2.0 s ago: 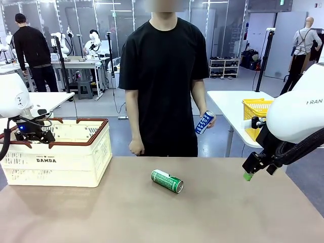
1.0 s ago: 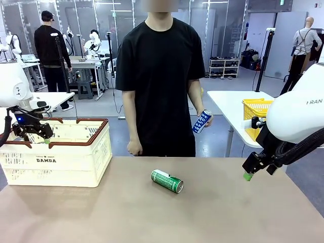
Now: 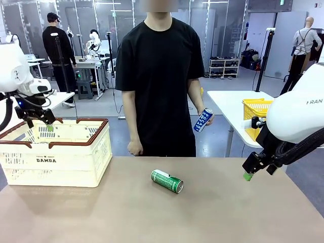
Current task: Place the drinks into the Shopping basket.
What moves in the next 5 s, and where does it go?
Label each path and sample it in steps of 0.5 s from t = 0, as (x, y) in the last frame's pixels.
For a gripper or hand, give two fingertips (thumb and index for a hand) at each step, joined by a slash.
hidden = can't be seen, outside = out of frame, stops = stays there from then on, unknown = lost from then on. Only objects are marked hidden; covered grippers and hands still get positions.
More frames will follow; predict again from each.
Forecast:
blue Pocari Sweat can: (203, 120) (203, 121) (205, 121) (205, 121) (205, 122) (205, 122) (208, 130) (212, 147) (217, 168) (219, 176) (219, 176)
hand on the left: (142, 153)/(137, 155) (141, 153)/(136, 154) (141, 152)/(136, 154) (141, 152)/(136, 154) (141, 153)/(136, 155) (141, 153)/(136, 155) (140, 153)/(135, 155) (139, 151)/(134, 152) (139, 147)/(134, 149) (151, 145)/(146, 146) (167, 147)/(162, 149)
hand on the right: (199, 114)/(207, 125) (200, 115)/(207, 126) (201, 116)/(208, 126) (201, 116)/(209, 127) (201, 116)/(209, 127) (202, 117)/(209, 127) (203, 123)/(212, 134) (206, 140)/(219, 150) (209, 160)/(224, 170) (203, 145)/(210, 155) (221, 111)/(226, 114)
robot's left gripper: (50, 130)/(32, 127) (46, 124)/(31, 118) (16, 145)/(9, 134) outside/(0, 150) (1, 165)/(2, 150) (37, 153)/(43, 136) (98, 150)/(106, 135) (124, 161)/(133, 147) (111, 158)/(123, 144) (85, 169)/(99, 152) (101, 169)/(114, 152)

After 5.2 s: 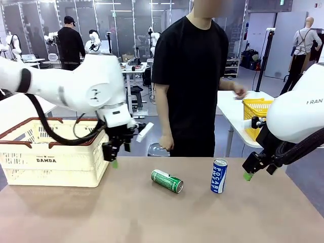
green drink can: (167, 181) (167, 181) (167, 181) (167, 181) (167, 181) (167, 181) (167, 181) (167, 182) (166, 183) (168, 181) (161, 161)
blue Pocari Sweat can: hidden hidden (265, 92) (215, 105) (169, 118) (139, 139) (129, 144) (128, 144) (127, 145) (133, 145) (141, 147)
hand on the left: (172, 148)/(168, 150) (165, 145)/(161, 148) outside outside (160, 112)/(162, 119) (143, 138)/(139, 143) (130, 147)/(126, 151) (126, 148)/(122, 152) (124, 149)/(120, 152) (130, 150)/(126, 152) (138, 151)/(133, 153)
hand on the right: (236, 98)/(244, 97) (268, 108)/(275, 111) (260, 90)/(271, 90) (214, 99)/(217, 110) (170, 110)/(171, 122) (153, 55)/(153, 51) (149, 30)/(149, 25) (161, 73)/(161, 72) (175, 130)/(178, 133) (185, 131)/(186, 134) (194, 132)/(196, 136)
robot's left gripper: (115, 166)/(128, 151) (140, 170)/(153, 156) (142, 170)/(154, 156) (146, 170)/(159, 156) (159, 178)/(173, 165) (161, 184)/(176, 172) (161, 187)/(175, 176) (161, 188)/(173, 179) (164, 187)/(170, 183) (164, 188)/(172, 181) (162, 169)/(170, 162)

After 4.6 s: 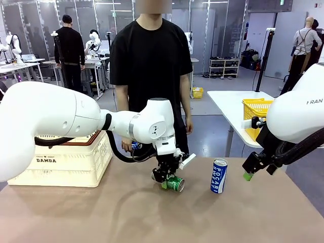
green drink can: (168, 181) (159, 156) (147, 138) (142, 135) (139, 134) (124, 124) (89, 111) (66, 116) (66, 128) (67, 139) (69, 147)
blue Pocari Sweat can: (135, 145) (142, 147) (150, 149) (151, 148) (150, 148) stops
hand on the left: (132, 150)/(127, 152) (139, 151)/(135, 153) (147, 153)/(142, 155) (148, 152)/(143, 154) (147, 152)/(143, 153) stops
hand on the right: (187, 132)/(188, 135) (195, 132)/(198, 136) (202, 134)/(203, 138) (204, 136)/(206, 140) (205, 137)/(206, 141) stops
robot's left gripper: (166, 186)/(173, 179) (159, 164)/(167, 157) (145, 143)/(153, 136) (138, 140)/(146, 133) (139, 143)/(147, 136) (121, 127)/(129, 120) (87, 118)/(93, 111) (66, 122)/(71, 115) (67, 134)/(71, 126) (67, 145)/(71, 137) (67, 154)/(72, 146)

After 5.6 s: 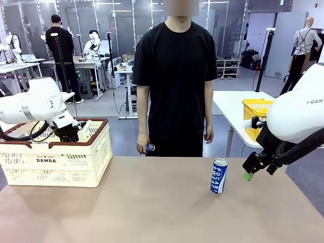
green drink can: (73, 155) (74, 156) (75, 156) (76, 158) (77, 160) stops
blue Pocari Sweat can: (149, 147) (149, 148) (148, 148) (142, 147) (137, 146) (132, 146) (128, 147) (125, 147) (122, 147) stops
hand on the left: (145, 152)/(141, 154) (145, 153)/(141, 154) (145, 153)/(141, 154) (139, 152)/(135, 153) (134, 151)/(129, 152) (129, 150)/(125, 152) (125, 151)/(121, 153) (122, 152)/(118, 154) (120, 152)/(116, 155) stops
hand on the right: (205, 138)/(207, 143) (205, 138)/(206, 143) (204, 139)/(205, 143) (200, 139)/(201, 143) (195, 138)/(196, 142) (190, 137)/(191, 142) (185, 136)/(186, 140) (180, 134)/(181, 138) (177, 133)/(178, 137) (175, 132)/(176, 136) (173, 132)/(174, 136)
robot's left gripper: (72, 159)/(77, 151) (71, 161)/(76, 154) (73, 161)/(78, 154) (73, 162)/(78, 156) (73, 169)/(78, 163) (75, 170)/(80, 164) (73, 170)/(81, 161) (74, 165)/(83, 155) (74, 159)/(83, 149) stops

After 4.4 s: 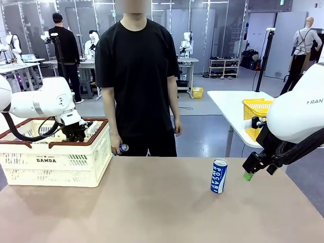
blue Pocari Sweat can: (121, 148) (119, 148) (123, 148) (127, 149) (132, 149) (138, 149) (144, 149) (150, 150) (152, 149) stops
hand on the left: (119, 153)/(115, 155) (117, 153)/(113, 154) (121, 153)/(117, 155) (125, 154)/(121, 155) (130, 153)/(125, 155) (136, 154)/(131, 156) (142, 154)/(138, 156) (148, 154)/(143, 156) stops
hand on the right: (175, 132)/(176, 136) (173, 132)/(174, 136) (176, 132)/(177, 135) (180, 132)/(181, 135) (185, 132)/(186, 135) (190, 132)/(192, 136) (195, 132)/(198, 137) (201, 133)/(203, 138) (204, 134)/(206, 139) stops
robot's left gripper: (74, 158)/(83, 148) (74, 158)/(83, 148) (72, 149)/(81, 139) (60, 134)/(70, 121) (54, 138)/(66, 122) (35, 164)/(53, 148) (30, 171)/(50, 154) stops
robot's right gripper: (268, 174)/(247, 178) (268, 174)/(247, 178) (268, 174)/(247, 178) (268, 174)/(247, 178) (268, 174)/(247, 178) (268, 174)/(247, 178) (268, 174)/(247, 178) (265, 169)/(244, 174) (245, 151)/(227, 157) (238, 147)/(221, 153) (236, 150)/(218, 156)

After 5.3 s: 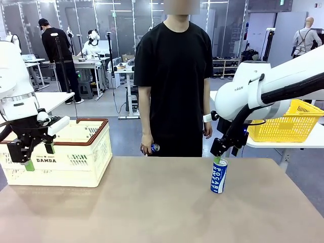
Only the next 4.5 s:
blue Pocari Sweat can: (219, 176) (219, 176) (219, 176) (219, 176) (219, 176) (209, 172) (197, 168) (176, 171) (161, 179) (158, 183)
robot's right gripper: (234, 155)/(217, 161) (231, 164)/(215, 170) (230, 166)/(214, 173) (227, 167)/(213, 173) (223, 168)/(216, 172) (224, 167)/(215, 172) (208, 159)/(200, 164) (175, 161)/(168, 168) (164, 169)/(157, 176) (161, 171)/(153, 180)

